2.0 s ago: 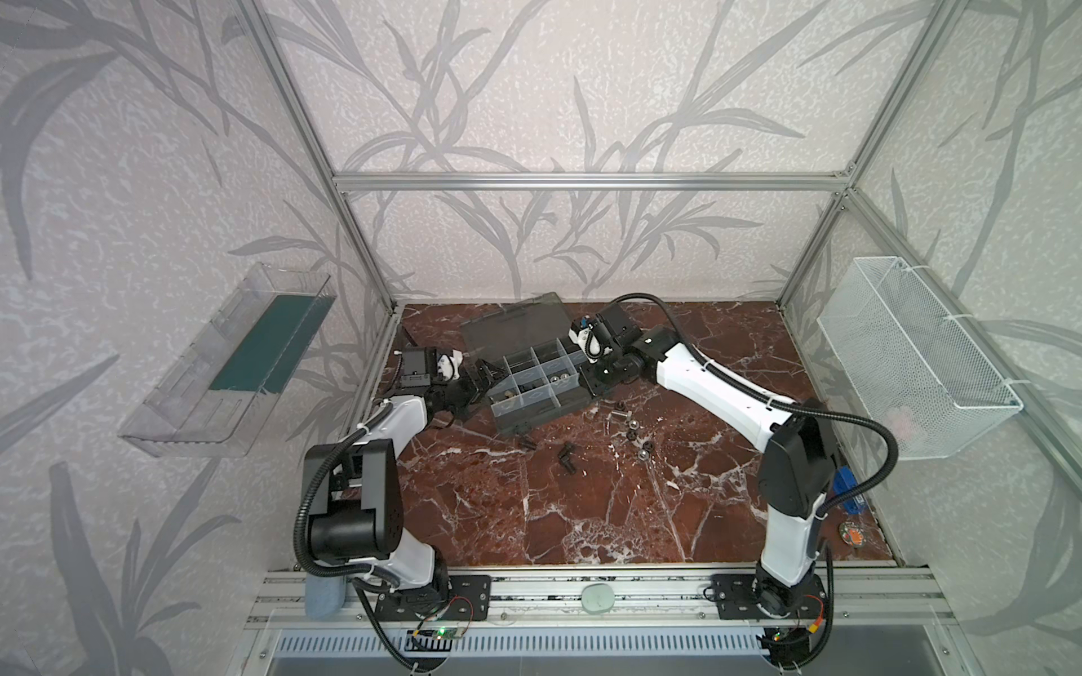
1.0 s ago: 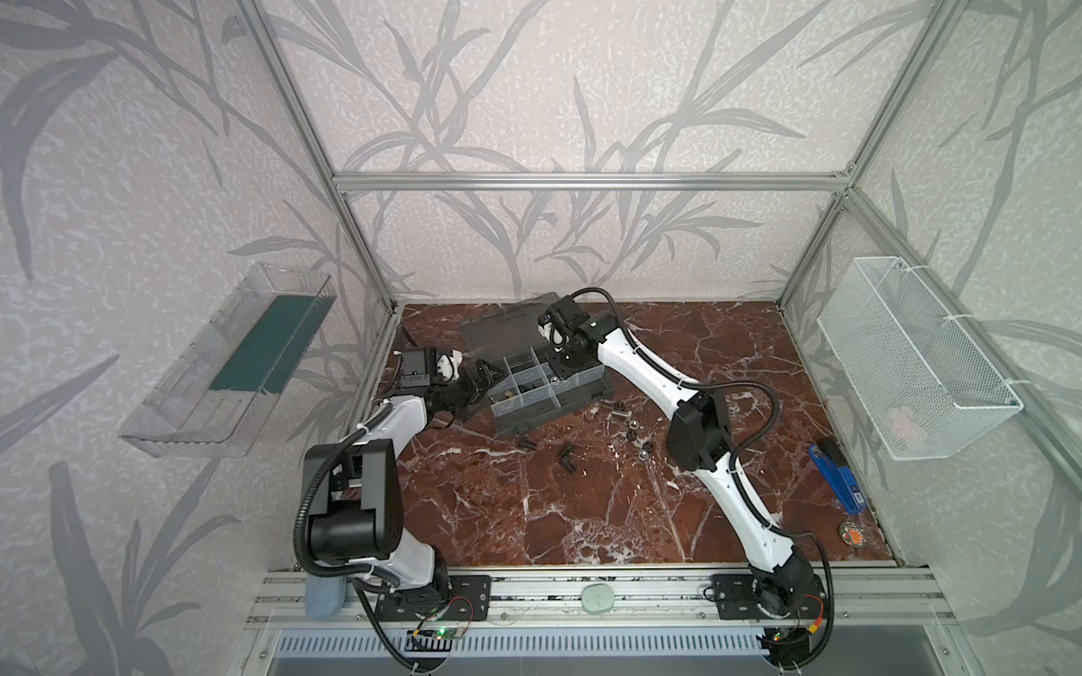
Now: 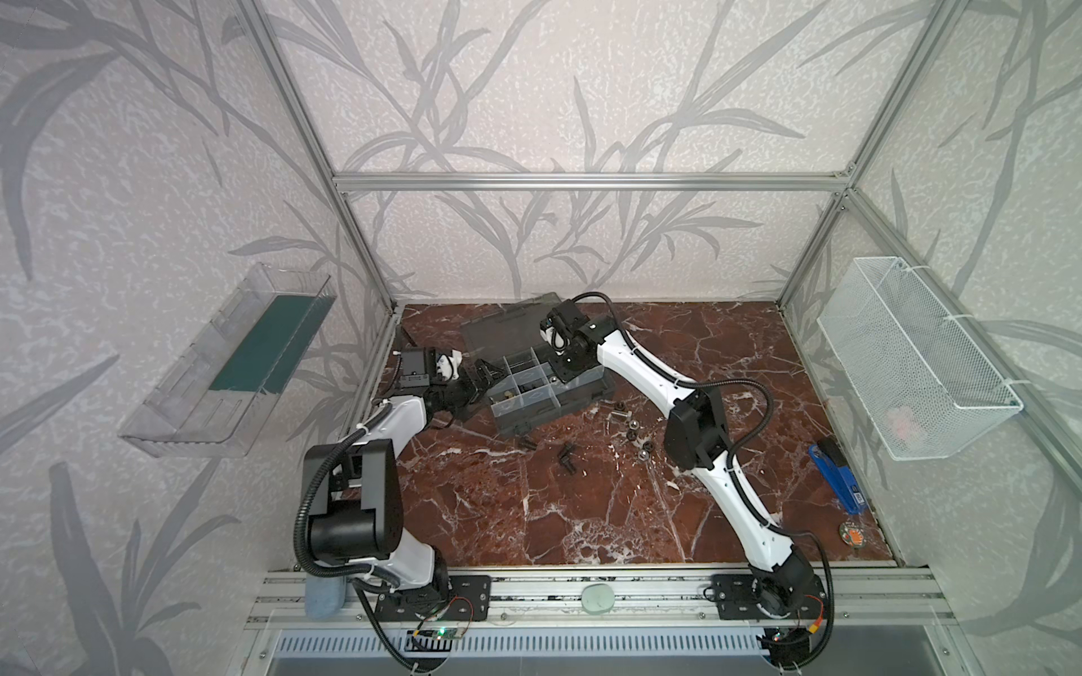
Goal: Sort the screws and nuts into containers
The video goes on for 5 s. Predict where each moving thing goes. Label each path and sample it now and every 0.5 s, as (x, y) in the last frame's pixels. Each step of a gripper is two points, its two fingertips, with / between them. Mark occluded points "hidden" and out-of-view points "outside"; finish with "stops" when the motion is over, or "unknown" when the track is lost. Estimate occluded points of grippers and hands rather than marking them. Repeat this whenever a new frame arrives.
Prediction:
silver nut: (642, 455) (642, 455) (642, 455) (642, 455) (642, 455) (642, 455) (642, 455) (633, 442) (605, 407) (576, 377) (566, 378)
robot's right gripper: (556, 374)/(568, 367) (589, 378)/(602, 368) (630, 435)/(645, 427) (631, 447)/(650, 445) (632, 454)/(650, 452) (632, 457)/(649, 456) (637, 458)/(647, 458) (634, 455)/(643, 454) (590, 373)/(597, 369) (563, 361)/(570, 358) (553, 365)/(560, 362)

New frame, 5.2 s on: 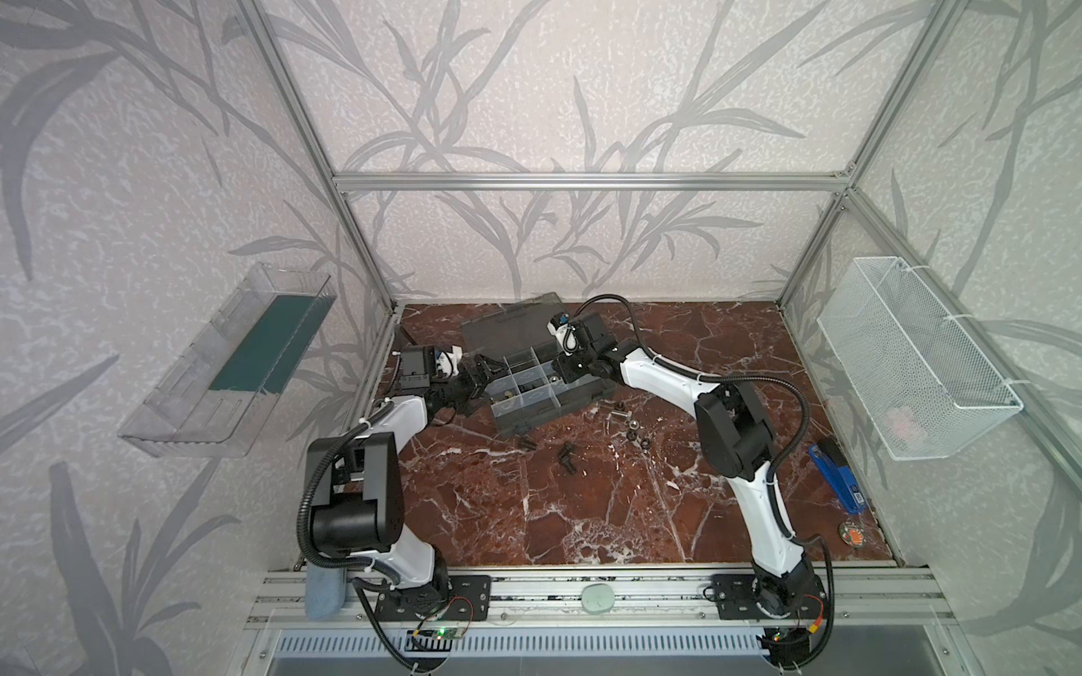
silver nut: (632, 426) (632, 426) (632, 426) (632, 426) (632, 426) (632, 426) (632, 426) (632, 425) (631, 421) (606, 391) (570, 377)
robot's right gripper: (553, 365)/(559, 361) (550, 368)/(563, 361) (595, 361)/(610, 355) (635, 409)/(652, 404) (632, 422)/(649, 419) (626, 429)/(643, 426) (624, 430)/(641, 426) (629, 429)/(636, 427) (632, 428)/(639, 426) (605, 380)/(612, 376) (557, 370)/(563, 366)

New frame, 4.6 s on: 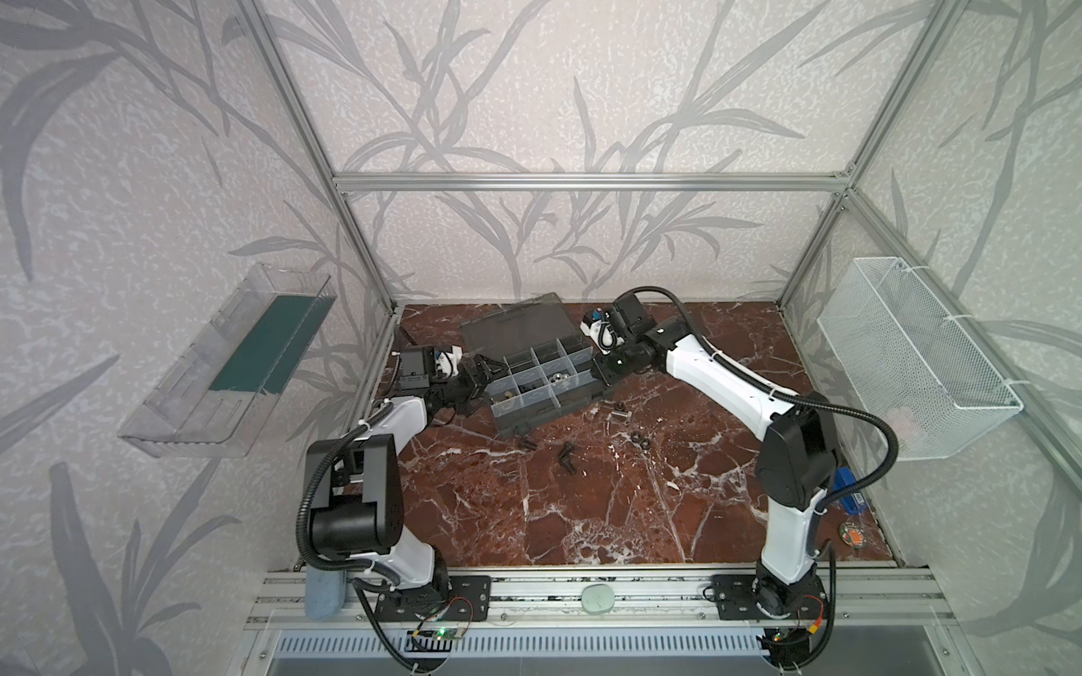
silver nut: (600, 384) (563, 375) stops
robot's right gripper: (592, 373)/(598, 370) (554, 367)/(560, 364) (552, 365)/(558, 362) (558, 373)/(564, 369) (559, 372)/(566, 368) (558, 374)/(570, 366) (594, 384)/(609, 374) (626, 402)/(642, 395) (625, 414)/(642, 407) (629, 433)/(645, 426) (628, 437)/(643, 430)

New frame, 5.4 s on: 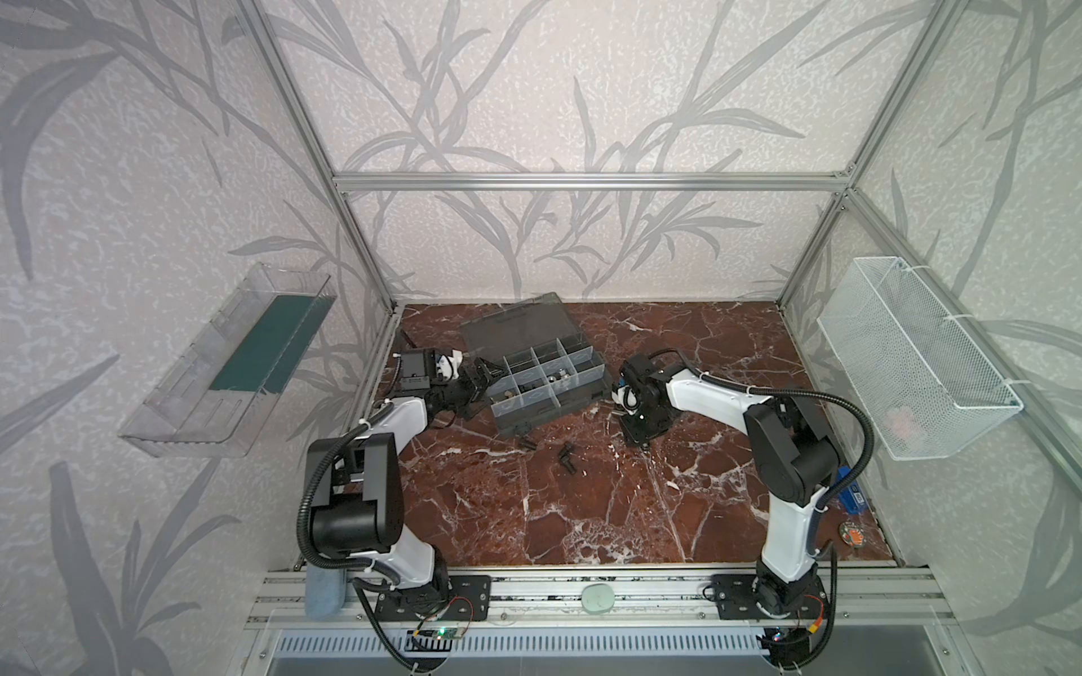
black nut: (636, 438) (634, 439) (621, 403) (597, 364) (587, 357) (587, 360) (587, 361) hidden hidden hidden hidden
robot's right gripper: (627, 444)/(640, 438) (631, 440)/(638, 437) (621, 408)/(628, 405) (589, 357)/(595, 354) (584, 356)/(590, 353) (585, 358)/(592, 356) (585, 363)/(592, 360) (584, 361)/(597, 355) (622, 404)/(642, 395) (637, 449)/(658, 444) (633, 447)/(652, 443)

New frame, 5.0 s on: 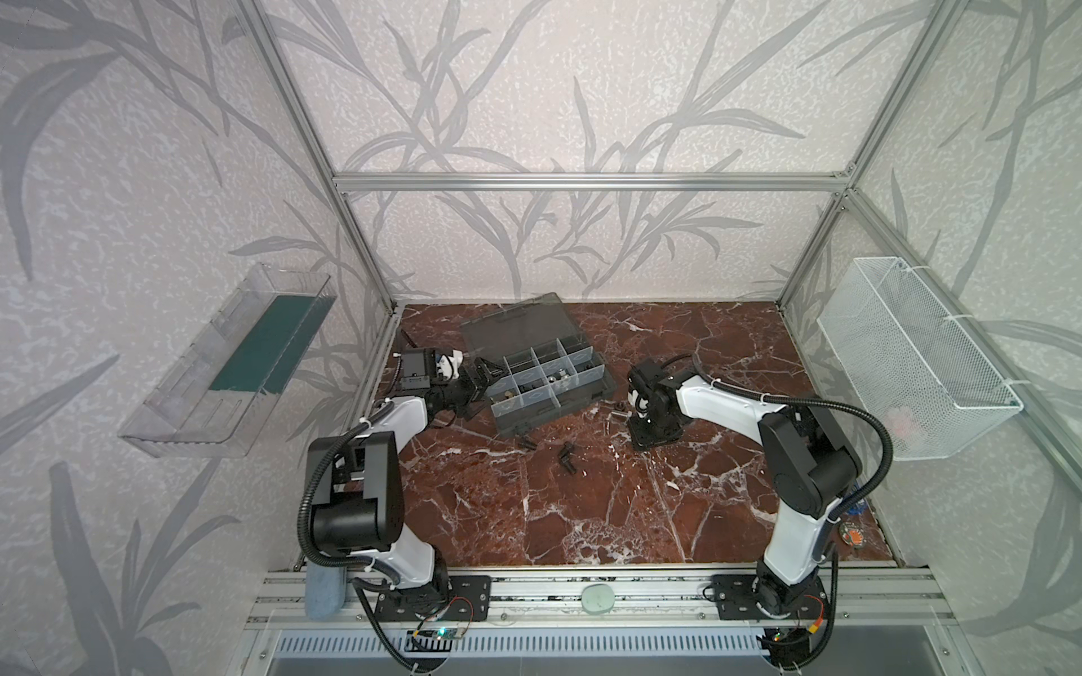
black nut: hidden hidden (622, 406) (597, 367) (588, 361) (587, 362) hidden hidden hidden hidden hidden
robot's right gripper: (634, 447)/(651, 443) (638, 447)/(646, 445) (618, 403)/(625, 400) (590, 361)/(597, 358) (583, 355)/(590, 353) (583, 360)/(591, 357) (585, 363)/(598, 357) (616, 381)/(632, 374) (618, 395)/(632, 389) (612, 399)/(626, 395) (614, 407)/(626, 404)

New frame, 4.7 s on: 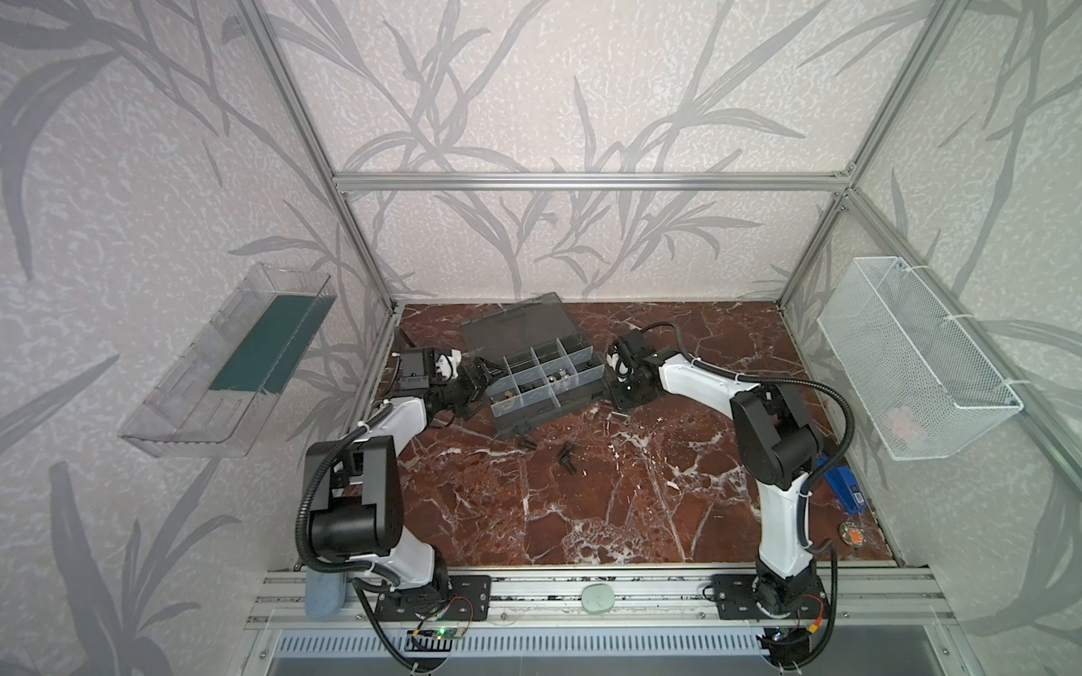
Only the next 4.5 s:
black nut: (619, 409) (619, 409) (618, 409) (617, 402) (612, 378) (601, 360) (593, 359) hidden hidden hidden
robot's left gripper: (491, 396)/(507, 371) (491, 396)/(507, 371) (491, 396)/(507, 371) (491, 396)/(507, 371) (491, 396)/(507, 371) (491, 397)/(507, 372) (490, 399)/(507, 374) (483, 405)/(503, 380) (485, 408)/(509, 384) (490, 423)/(524, 403)
robot's right gripper: (613, 403)/(626, 399) (613, 408)/(624, 404) (614, 408)/(621, 406) (619, 399)/(625, 396) (610, 365)/(616, 362) (593, 348)/(599, 346) (585, 352)/(592, 349) (583, 359)/(591, 356) (579, 362)/(592, 356) (585, 364)/(599, 358)

